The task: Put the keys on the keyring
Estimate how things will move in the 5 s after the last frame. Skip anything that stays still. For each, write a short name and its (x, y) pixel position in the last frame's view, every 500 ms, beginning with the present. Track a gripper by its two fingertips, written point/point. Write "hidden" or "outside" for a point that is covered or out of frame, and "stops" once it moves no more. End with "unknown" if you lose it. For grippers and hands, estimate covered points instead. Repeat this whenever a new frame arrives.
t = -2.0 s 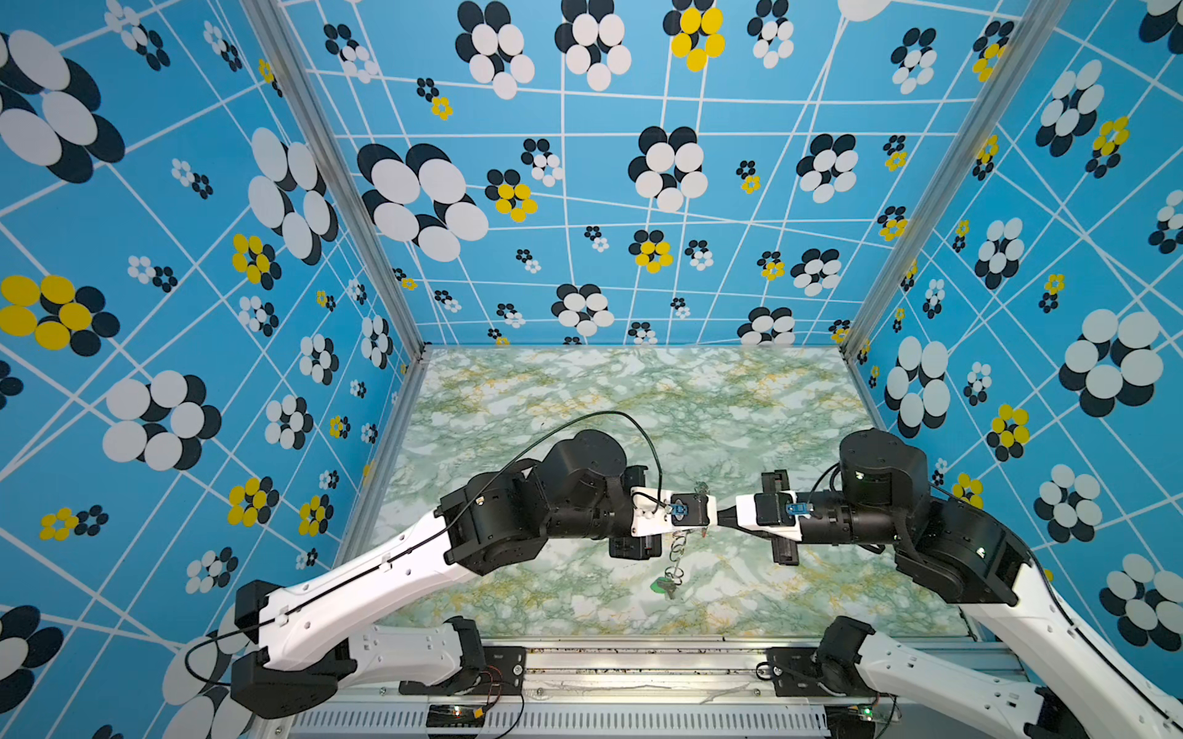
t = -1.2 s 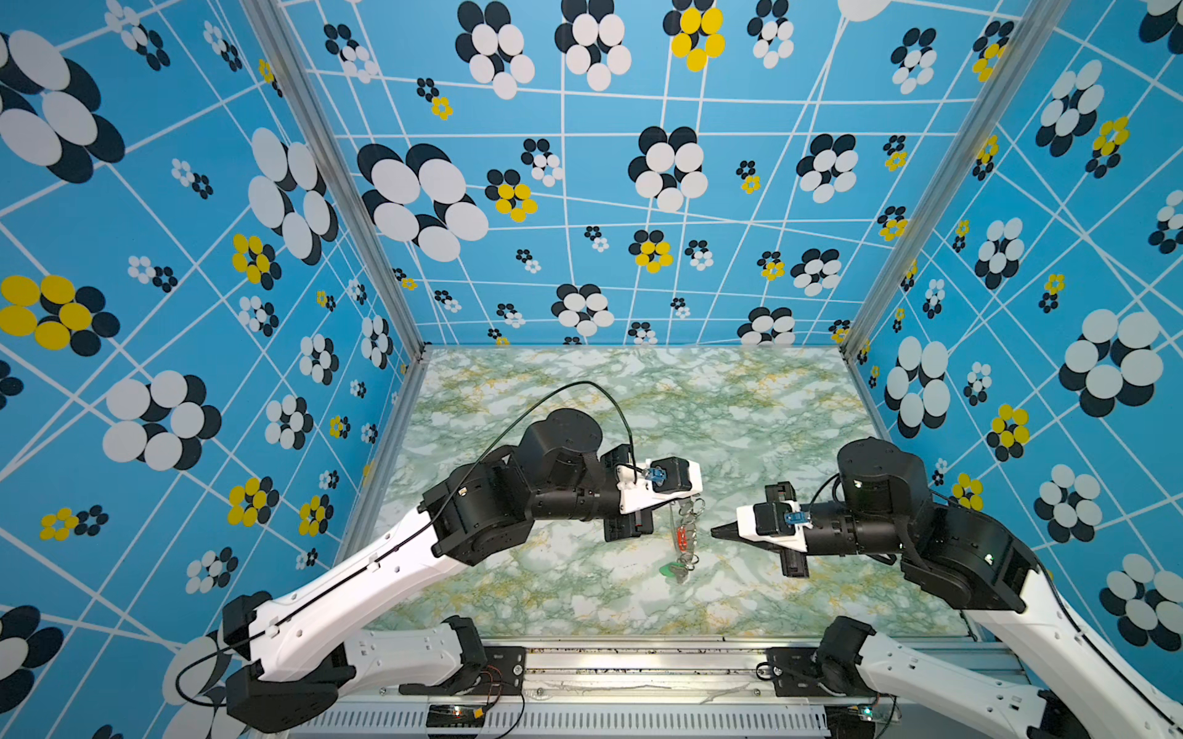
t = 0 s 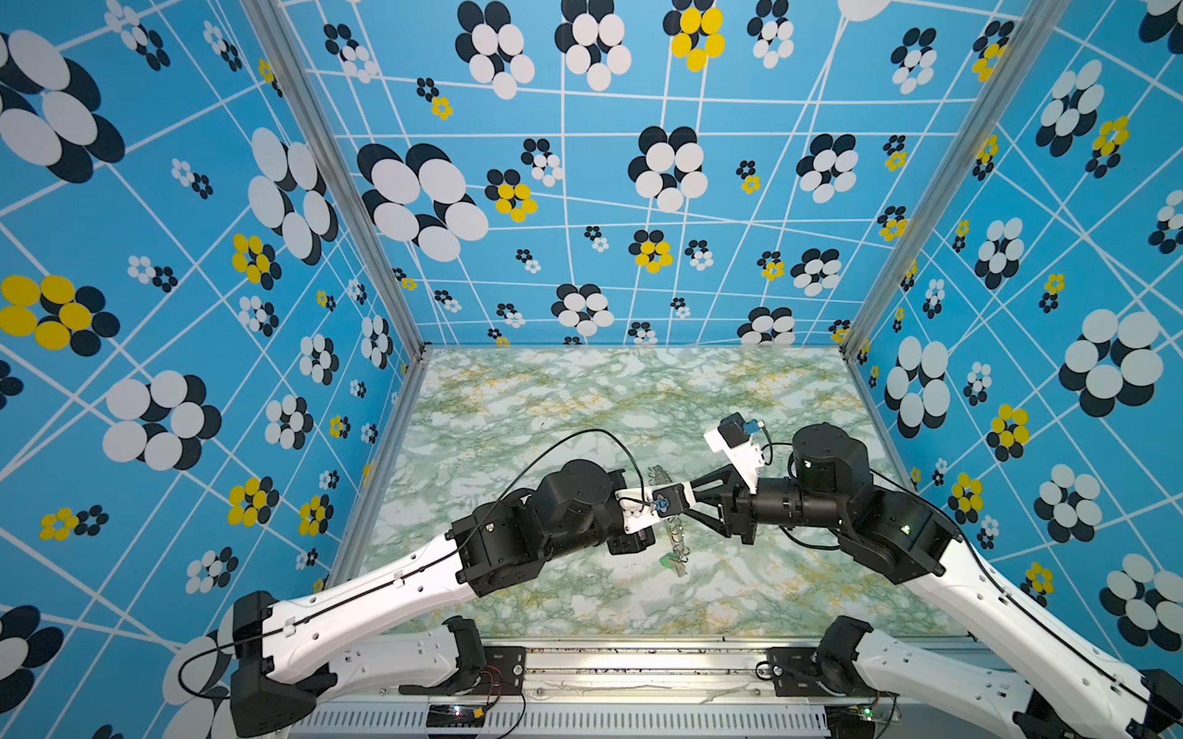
metal keyring plate with small rings: (669, 519) (662, 488) (663, 512) (671, 534) (706, 580) (710, 580) (678, 575) (658, 563) (653, 560) stops
green-headed key: (673, 567) hidden (662, 556) (685, 583) (713, 636) (717, 636) (689, 624) (659, 614) (651, 612) stops
green-headed key: hidden hidden hidden hidden (702, 523) (736, 525) hidden (680, 530) stops
robot's left gripper: (670, 495)/(671, 497) (667, 490)/(667, 491) (659, 490)/(660, 491) (659, 529)/(659, 531) (640, 514)/(665, 552) (629, 495)/(665, 525) (623, 494)/(661, 522) (607, 493)/(647, 520) stops
robot's right gripper: (675, 504)/(681, 492) (680, 509)/(680, 509) (700, 506)/(706, 498) (696, 510)/(704, 503) (702, 503)/(712, 498) (714, 563)/(732, 569) (671, 562)/(696, 573) (657, 523)/(689, 536) (684, 546)/(698, 550) (675, 543)/(690, 545) (678, 547)/(682, 547)

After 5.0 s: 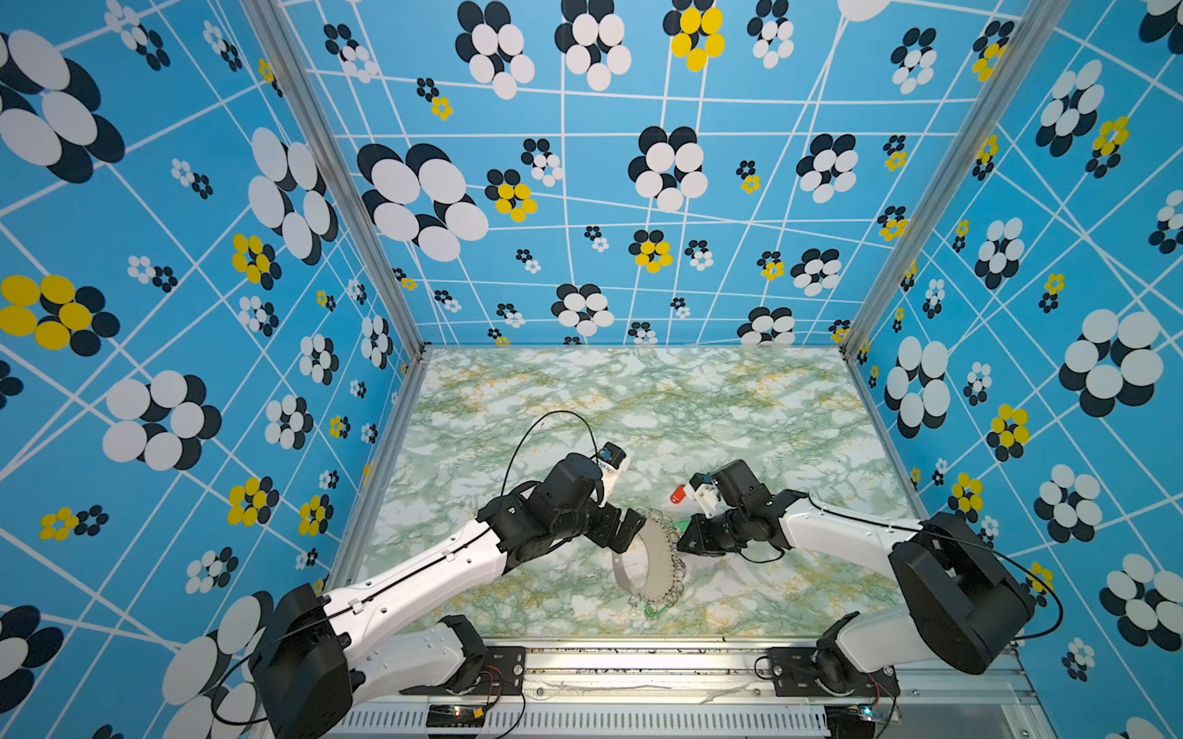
metal keyring plate with small rings: (649, 560) (647, 560) (647, 560) (647, 560) (647, 560) (647, 560) (647, 560) (646, 560) (655, 552) (676, 535) (667, 530)
green-headed key: (649, 612) (647, 613) (647, 613) (647, 613) (647, 613) (647, 613) (647, 613) (650, 612) (657, 607) (672, 597) (672, 596)
robot's left gripper: (603, 495)/(643, 521) (603, 495)/(643, 521) (602, 493)/(642, 519) (600, 494)/(641, 519) (600, 494)/(641, 519) (591, 496)/(632, 520) (581, 496)/(623, 518) (578, 496)/(620, 518) (576, 496)/(618, 517) (585, 488)/(626, 512) (618, 495)/(650, 527)
robot's right gripper: (678, 548)/(682, 548) (670, 548)/(678, 548) (671, 549)/(678, 548) (678, 556)/(686, 554) (672, 552)/(678, 545) (670, 558)/(675, 552) (669, 557)/(674, 551) (670, 555)/(673, 551) (672, 551)/(672, 551) (679, 523)/(679, 523) (683, 512)/(683, 512)

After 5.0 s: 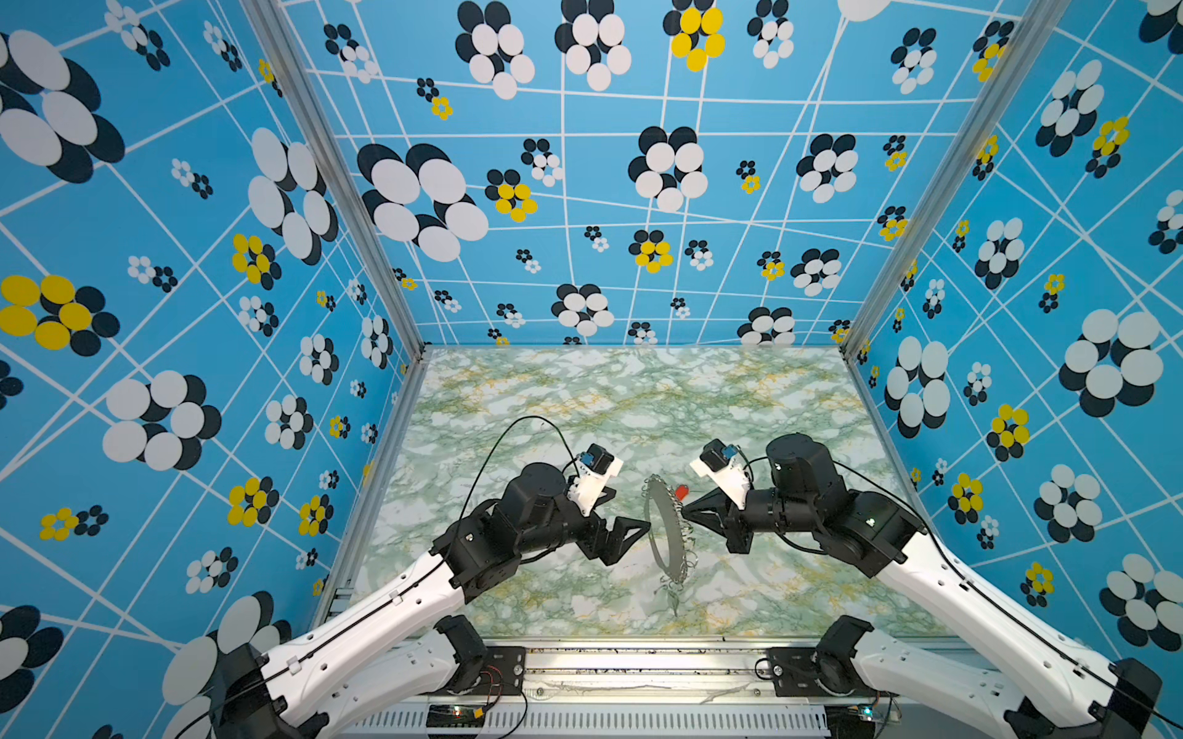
metal keyring plate with small rings: (667, 530) (665, 525) (667, 523) (665, 523) (653, 520) (642, 520) stops
green-headed key: (673, 597) (664, 593) (665, 588) (668, 589) (662, 586) (651, 588) (651, 587) stops
robot's left gripper: (616, 494)/(648, 526) (631, 499)/(661, 532) (621, 505)/(646, 520) (646, 503)/(663, 511) (635, 496)/(641, 499) (621, 496)/(629, 499) stops
robot's right gripper: (683, 514)/(683, 513) (678, 507)/(678, 507) (681, 504)/(681, 504) (679, 500)/(679, 500) (689, 509)/(689, 509) (693, 520)/(694, 517) (682, 546)/(683, 528) (678, 538)/(681, 522) (666, 532)/(668, 520) (670, 521)/(670, 521) (671, 531)/(674, 513)

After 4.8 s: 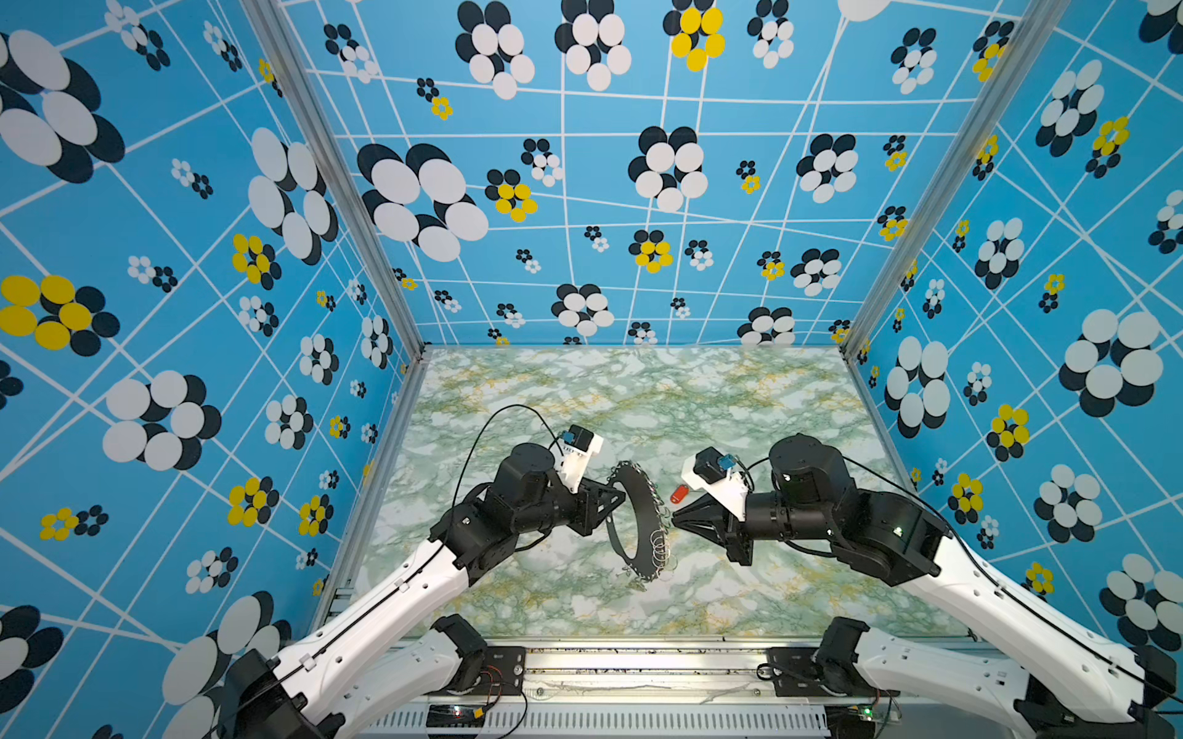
robot's right gripper: (674, 522)/(675, 517) (667, 537)/(670, 516) (666, 530)/(666, 530) (673, 524)/(673, 524) (675, 531)/(675, 531) (671, 569)/(670, 540) (679, 535)/(684, 510) (672, 519)/(677, 498) (671, 517)/(675, 502) (676, 509)/(680, 497) (675, 508)/(679, 495)

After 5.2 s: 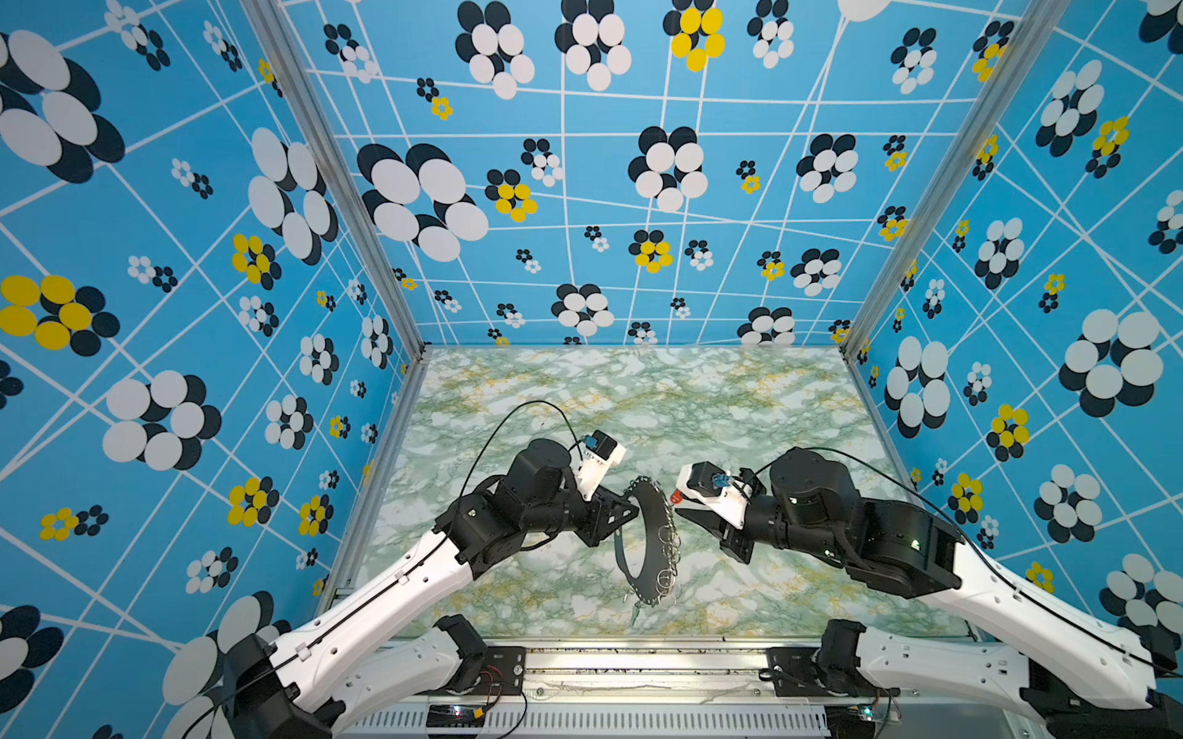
metal keyring plate with small rings: (647, 539) (647, 538) (645, 538) (645, 538) (645, 538) (647, 538) (647, 538) (649, 534) (654, 530) (675, 516) (671, 538)
green-headed key: (638, 612) (636, 610) (640, 613) (640, 612) (640, 612) (641, 612) (641, 612) (645, 610) (653, 606) (680, 580) (668, 589)
robot's left gripper: (630, 506)/(637, 512) (630, 503)/(637, 509) (629, 503)/(636, 509) (629, 503)/(636, 509) (629, 504)/(637, 510) (630, 503)/(638, 509) (630, 503)/(638, 509) (631, 499)/(638, 505) (634, 496)/(642, 501) (618, 488)/(648, 502) (614, 483)/(650, 511)
robot's right gripper: (678, 510)/(682, 496) (679, 532)/(682, 516) (675, 534)/(678, 520) (677, 529)/(680, 516) (673, 531)/(678, 515) (682, 516)/(687, 502) (680, 515)/(683, 508) (683, 514)/(683, 513) stops

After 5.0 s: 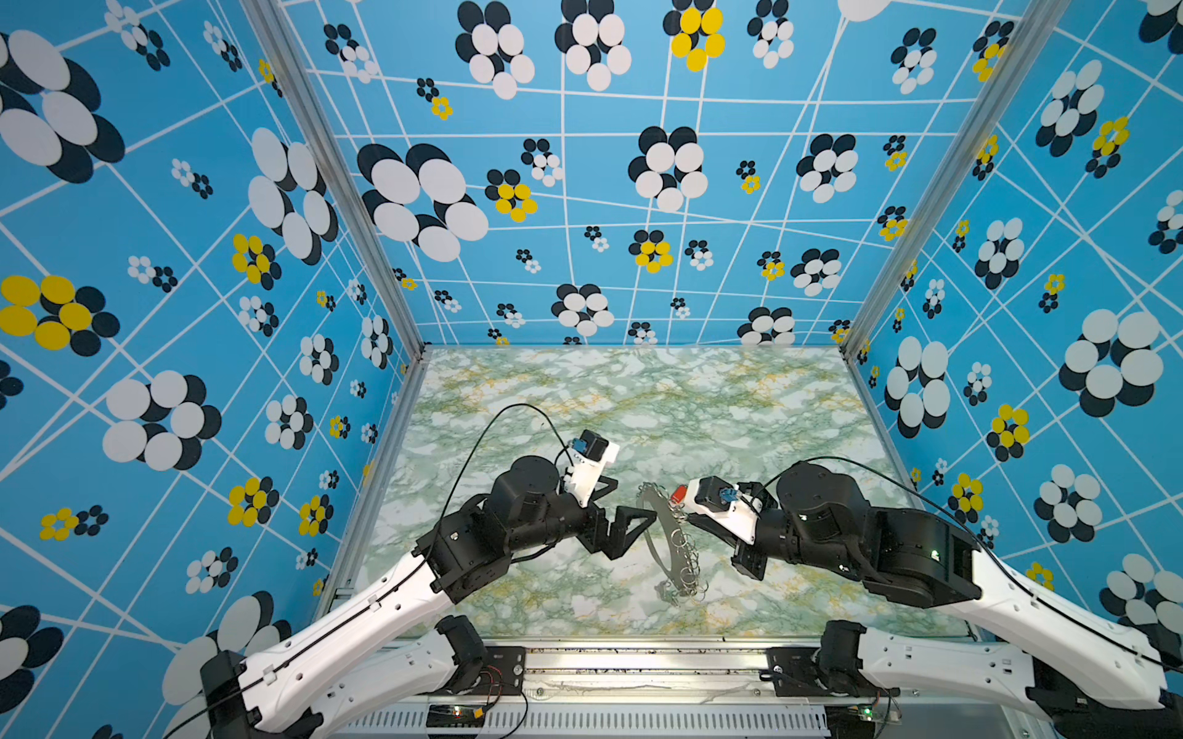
metal keyring plate with small rings: (671, 539) (669, 542) (671, 547) (671, 552) (660, 555) (658, 550) (659, 559) (666, 568) (683, 576) (680, 578) (670, 591)
green-headed key: (667, 589) (669, 587) (653, 589) (669, 598) (665, 605) (651, 592) (646, 606) (657, 616) (680, 617) (680, 623) (679, 644)
robot's left gripper: (618, 484)/(655, 516) (621, 487)/(660, 532) (626, 480)/(667, 525) (623, 470)/(665, 513) (657, 516)/(675, 553) (675, 538)/(680, 551) (675, 535)/(682, 555) (681, 541)/(682, 544) (688, 546)/(688, 548) (683, 548)/(683, 550) (672, 556)/(672, 558)
robot's right gripper: (691, 520)/(691, 519) (685, 532)/(685, 532) (683, 543)/(683, 543) (682, 546)/(682, 546) (683, 546)/(683, 546) (684, 545)/(684, 545) (687, 540)/(687, 540) (688, 542)/(688, 542) (691, 545)/(691, 545) (691, 548)/(694, 534) (696, 559)/(702, 522)

